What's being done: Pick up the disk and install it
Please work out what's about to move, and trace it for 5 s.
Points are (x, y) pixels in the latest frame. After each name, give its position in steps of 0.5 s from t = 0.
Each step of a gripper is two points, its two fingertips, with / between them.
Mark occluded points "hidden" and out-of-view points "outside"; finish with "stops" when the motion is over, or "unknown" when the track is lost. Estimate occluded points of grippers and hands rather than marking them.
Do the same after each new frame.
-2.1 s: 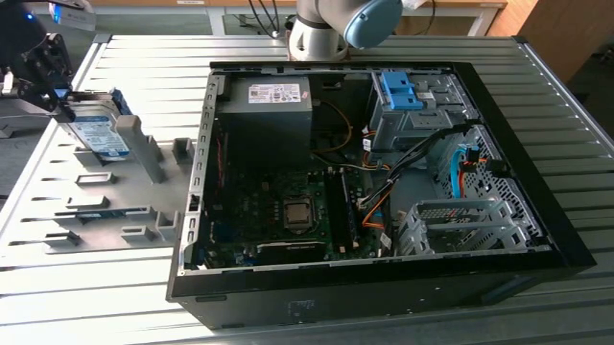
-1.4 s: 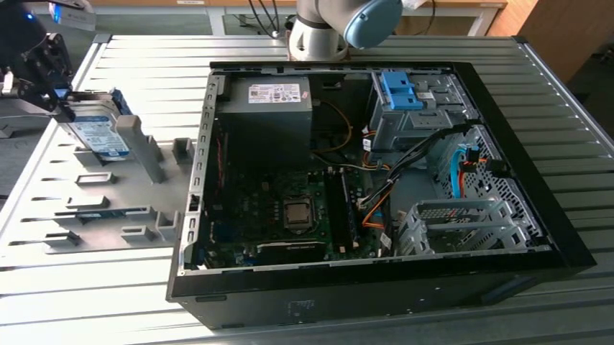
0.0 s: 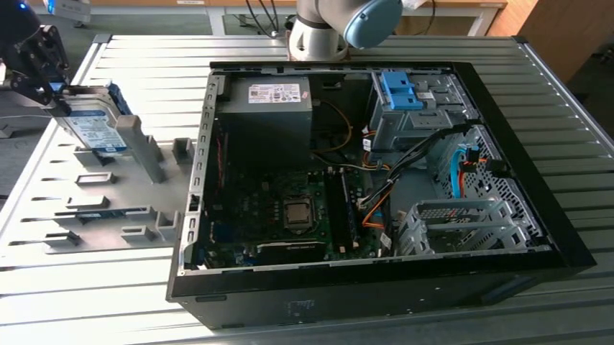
hard disk in blue caddy: (99, 120) (99, 120) (98, 119) (97, 117) (96, 116) (96, 114) (95, 113) stops
black robot gripper: (61, 110)/(68, 92) (61, 110)/(68, 92) (61, 109)/(67, 91) (59, 107)/(65, 89) (58, 106)/(65, 88) (57, 105)/(64, 86) (56, 103)/(62, 85) (54, 102)/(61, 84) stops

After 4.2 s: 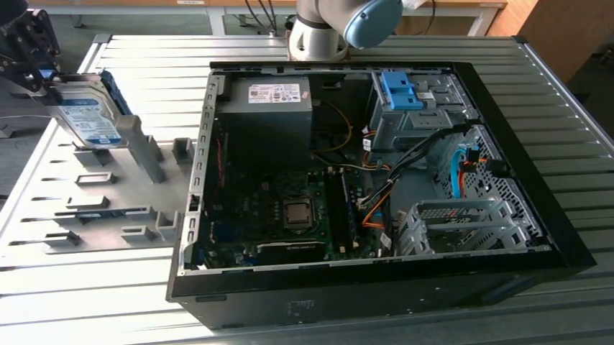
black robot gripper: (53, 100)/(59, 81) (52, 99)/(59, 80) (51, 98)/(58, 80) (51, 97)/(57, 79) (50, 96)/(57, 78) (49, 95)/(56, 77) (48, 94)/(55, 76) (48, 94)/(54, 75) stops

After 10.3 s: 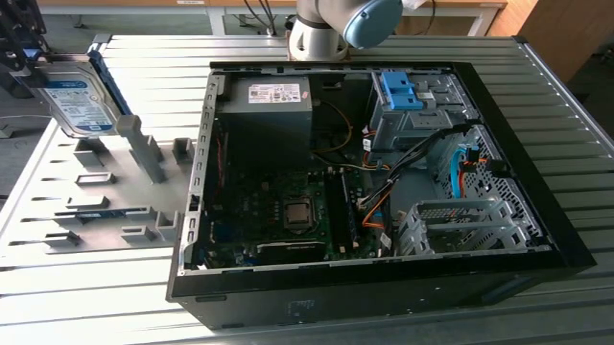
hard disk in blue caddy: (84, 96) (84, 95) (83, 95) (83, 94) (83, 93) (82, 92) (81, 91) (81, 89) stops
black robot gripper: (38, 82)/(45, 63) (38, 82)/(44, 63) (37, 81)/(44, 62) (36, 81)/(43, 61) (36, 80)/(43, 60) (35, 78)/(42, 58) (34, 77)/(40, 56) (33, 75)/(39, 55) (32, 74)/(39, 54) (30, 72)/(37, 52) (29, 70)/(35, 50)

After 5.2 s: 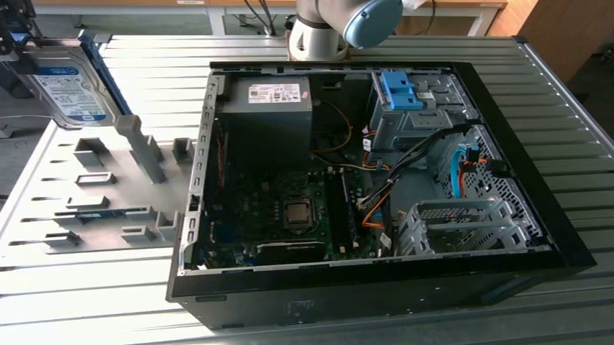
hard disk in blue caddy: (77, 83) (76, 81) (73, 77) (70, 72) (66, 65) (60, 57) (57, 52) (55, 48) (52, 44) (50, 41) (48, 38)
black robot gripper: (28, 69)/(35, 49) (25, 66)/(32, 46) (21, 61)/(28, 41) (17, 56)/(24, 35) (11, 48)/(17, 27) (4, 38)/(11, 17) (1, 34)/(7, 12) (0, 31)/(5, 10) outside outside outside

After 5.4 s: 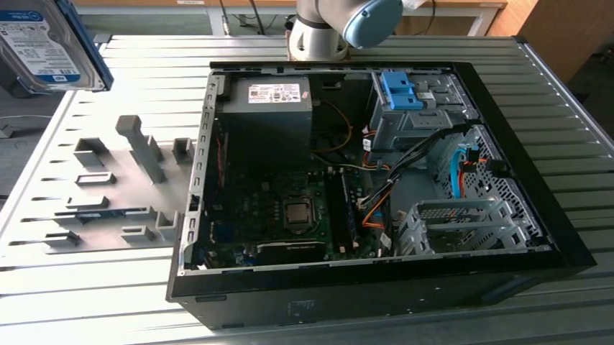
hard disk in blue caddy: (47, 35) (45, 32) (43, 29) (40, 23) (37, 18) (34, 13) (33, 10) (32, 8) (32, 7) (35, 7) (39, 7)

